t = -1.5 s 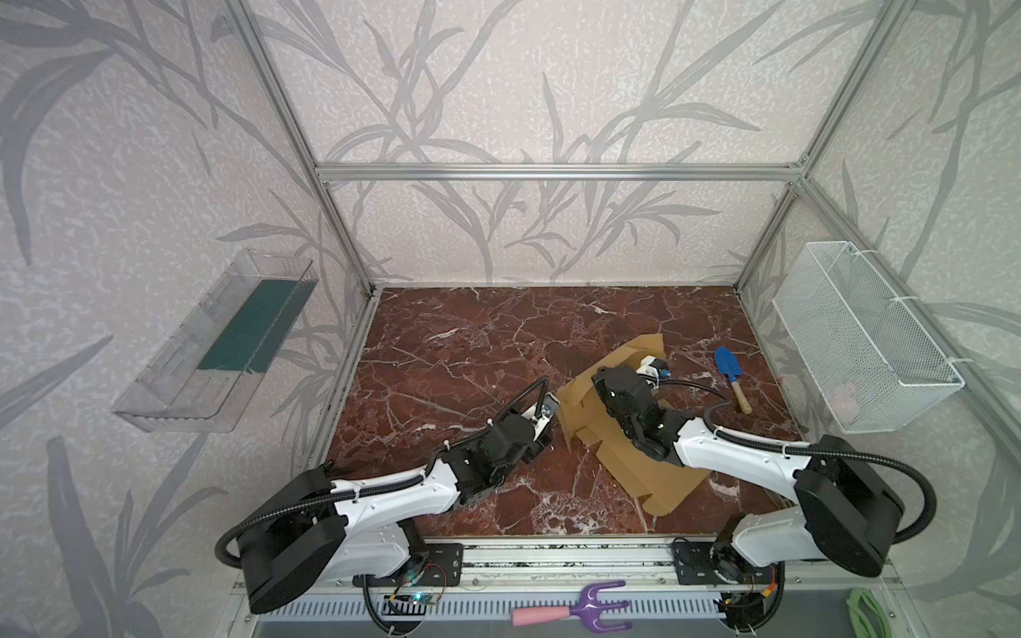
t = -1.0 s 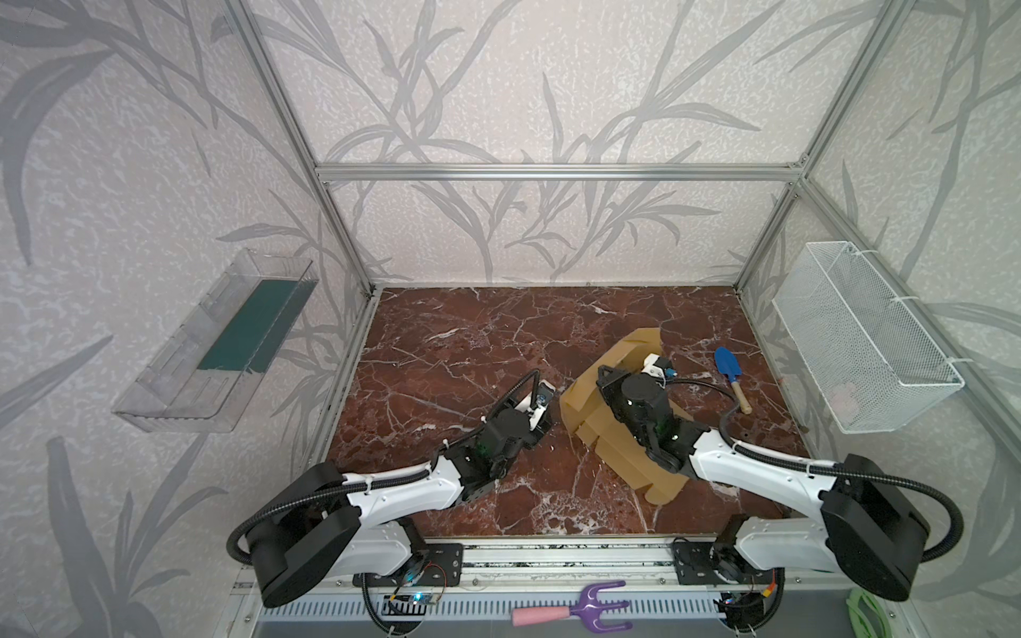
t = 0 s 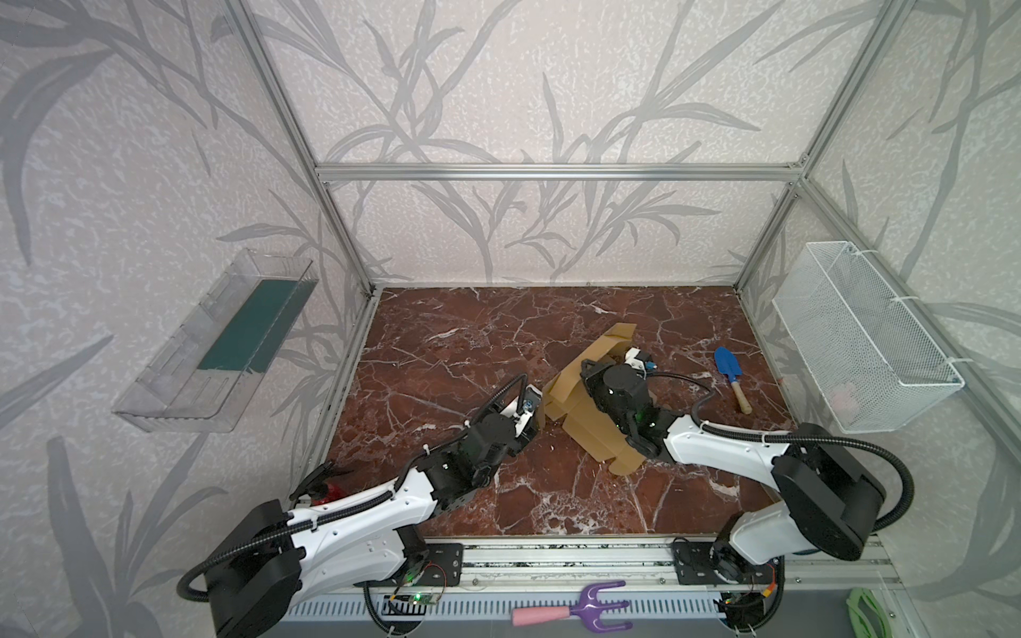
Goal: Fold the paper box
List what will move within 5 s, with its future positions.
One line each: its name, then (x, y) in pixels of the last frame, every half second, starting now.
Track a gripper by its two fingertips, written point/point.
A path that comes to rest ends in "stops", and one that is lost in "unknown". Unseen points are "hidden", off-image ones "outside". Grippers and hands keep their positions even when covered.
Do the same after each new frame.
robot's left gripper: (508, 393)/(533, 413) (515, 396)/(538, 417) (518, 393)/(542, 412) (509, 387)/(540, 411) (493, 384)/(524, 402) (501, 381)/(531, 398) (510, 382)/(540, 400) (516, 382)/(545, 399) (527, 380)/(555, 397) (533, 383)/(560, 401) (541, 383)/(567, 402)

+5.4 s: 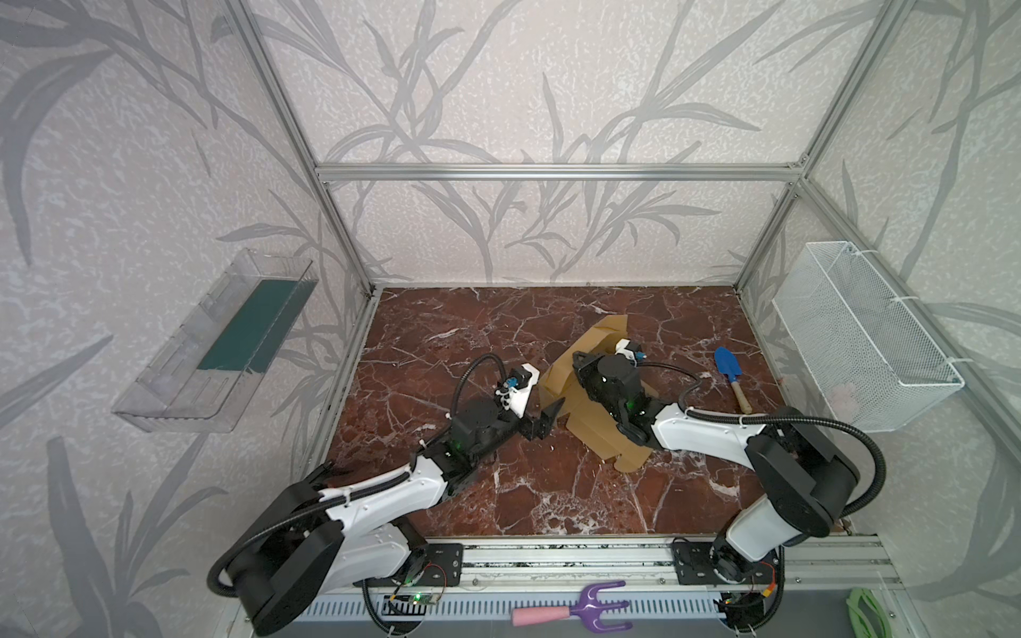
brown cardboard box blank: (603, 394) (603, 394) (603, 394) (603, 394) (603, 394) (603, 394) (603, 394) (606, 396) (612, 401) (617, 404) (621, 406)
robot's left gripper: (533, 377)/(562, 399) (510, 387)/(540, 409) (519, 387)/(546, 407) (529, 386)/(551, 404) (535, 385)/(555, 402) (536, 385)/(555, 402) (545, 389)/(562, 403) (551, 396)/(566, 410) (556, 400)/(569, 411) stops

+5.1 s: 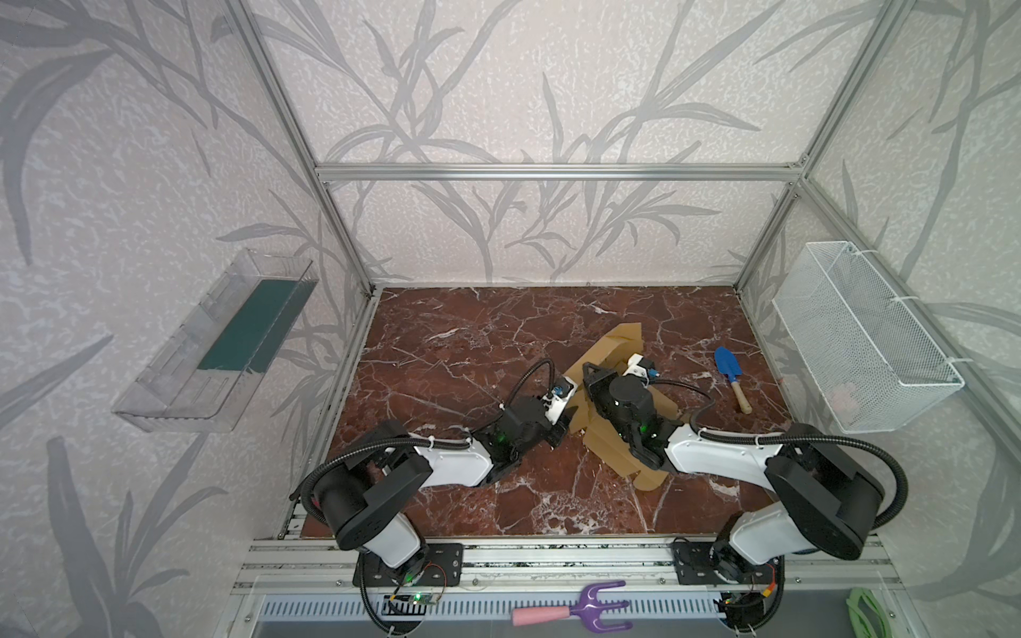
brown cardboard box blank: (622, 407) (622, 405) (616, 405) (609, 407) (601, 407) (593, 408) (583, 403) (573, 384) stops
robot's left gripper: (563, 397)/(576, 409) (563, 393)/(577, 404) (562, 388)/(577, 397) (556, 383)/(572, 391) (552, 382)/(569, 389) (548, 382)/(564, 388) (540, 379)/(556, 383) (527, 379)/(545, 383) (480, 330)/(516, 329) (508, 338)/(537, 344) (517, 343)/(535, 348)
robot's right gripper: (584, 364)/(585, 365) (588, 365)/(588, 366) (589, 365)/(590, 366) (586, 365)/(587, 366) (582, 365)/(582, 366) (580, 366)/(580, 367) (572, 374)/(574, 378) (577, 374)/(580, 380) (582, 342)/(595, 355) (582, 345)/(601, 355) (584, 346)/(603, 354)

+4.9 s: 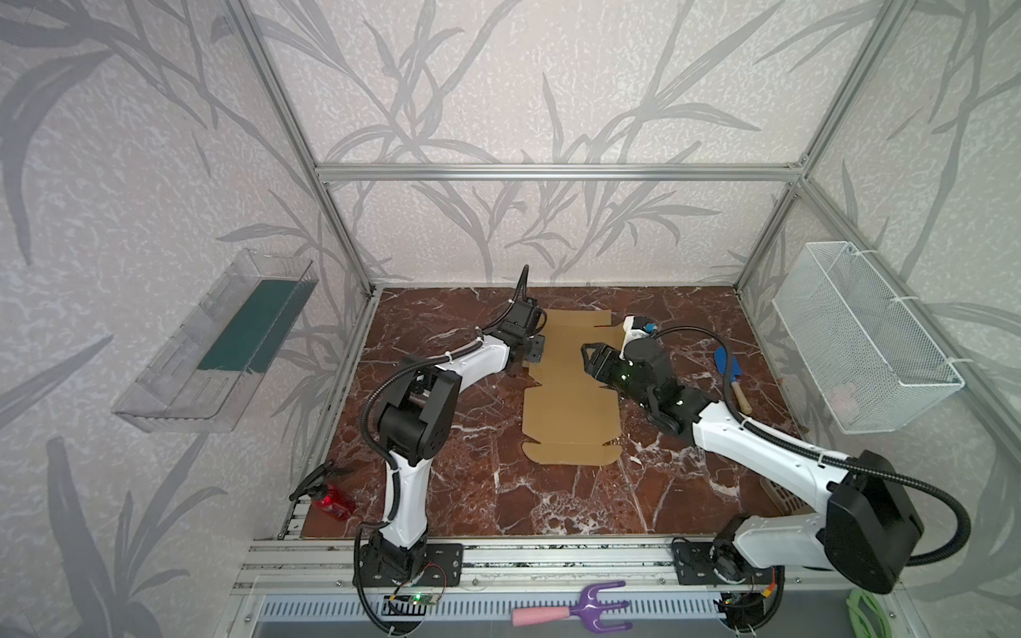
brown cardboard box blank: (573, 384) (573, 384) (557, 397) (564, 416) (576, 422) (576, 420) (578, 421) (579, 423) (580, 424) (581, 426) (600, 426)
robot's left gripper: (516, 340)/(537, 345) (520, 351)/(528, 353) (519, 355)/(520, 355) (517, 383)/(518, 383) (525, 392)/(526, 392) (521, 399)/(521, 399) (521, 402)/(522, 402) (522, 403)/(523, 403) (522, 403)/(523, 403) (521, 403)/(522, 403) (517, 393)/(536, 399)
robot's right gripper: (584, 345)/(603, 354) (582, 347)/(609, 359) (579, 347)/(609, 362) (580, 342)/(603, 368) (590, 354)/(604, 380) (602, 338)/(612, 367) (596, 326)/(602, 352) (593, 323)/(599, 347) (591, 327)/(595, 343) (591, 341)/(592, 346) (598, 346)/(598, 348)

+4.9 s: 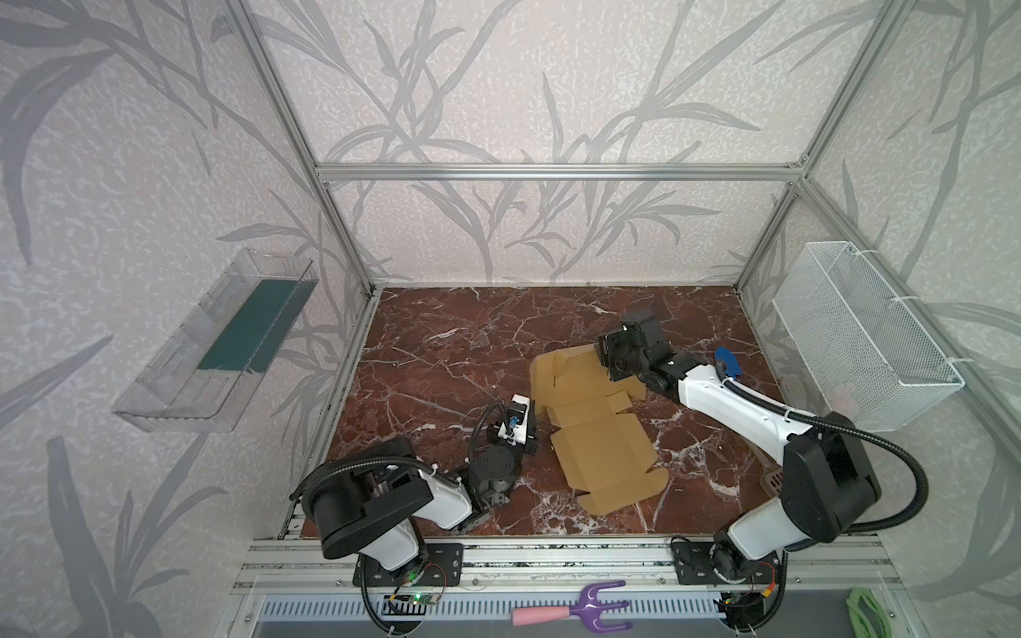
brown cardboard box blank: (598, 426) (608, 428) (614, 426) (616, 419) (616, 416) (617, 416) (617, 418) (615, 420) (613, 423) (611, 425) (619, 431)
robot's left gripper: (518, 398)/(534, 402) (503, 379)/(530, 386) (478, 374)/(512, 385) (499, 388)/(526, 403) (518, 396)/(541, 414) (533, 398)/(553, 417) (543, 397)/(561, 415) (546, 397)/(563, 413) (549, 398)/(565, 411) (552, 400)/(567, 412) (558, 401)/(572, 411)
robot's right gripper: (596, 345)/(596, 346) (596, 359)/(596, 360) (601, 360)/(601, 360) (606, 361)/(606, 362) (603, 363)/(604, 364) (602, 364)/(603, 365) stops

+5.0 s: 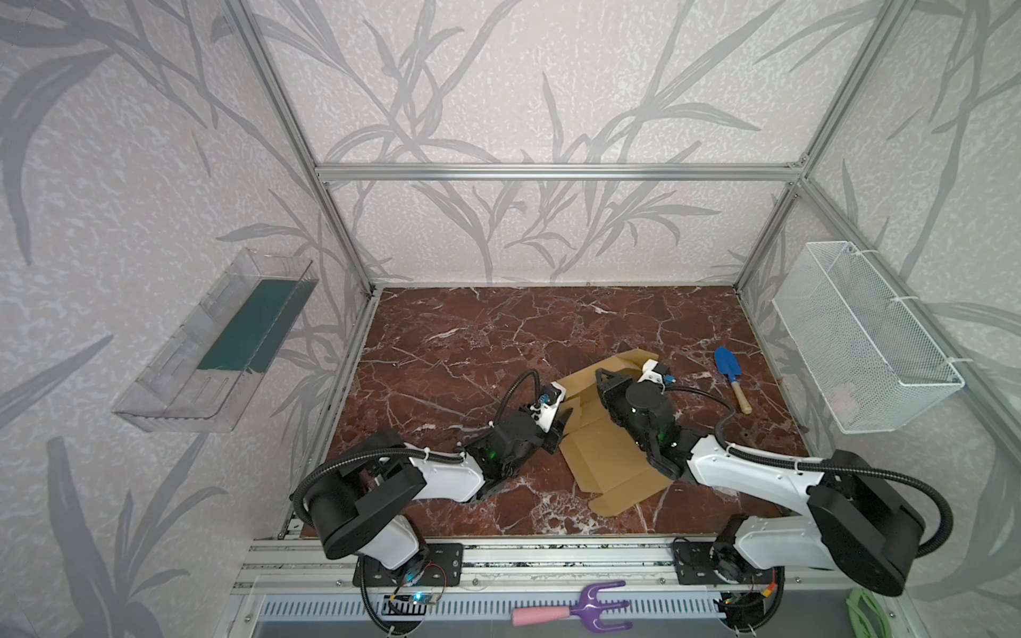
brown cardboard box blank: (619, 431) (619, 432) (619, 432) (616, 433) (610, 437) (602, 444) (594, 450) (566, 454) (537, 466) (527, 473) (525, 473)
robot's left gripper: (557, 400)/(572, 411) (561, 400)/(575, 409) (560, 399)/(575, 407) (560, 397)/(574, 402) (560, 396)/(569, 399) (560, 397)/(561, 397) (559, 396)/(560, 396) (539, 393)/(540, 393) (502, 394)/(503, 395) stops
robot's right gripper: (598, 370)/(598, 371) (597, 372)/(598, 373) (598, 373)/(598, 374) (599, 373)/(599, 374) (598, 374)/(599, 375) (596, 377)/(598, 382) (578, 369)/(593, 390) (617, 363)/(643, 372) (600, 404)/(629, 392) (581, 420)/(606, 405) (571, 410)/(591, 407)

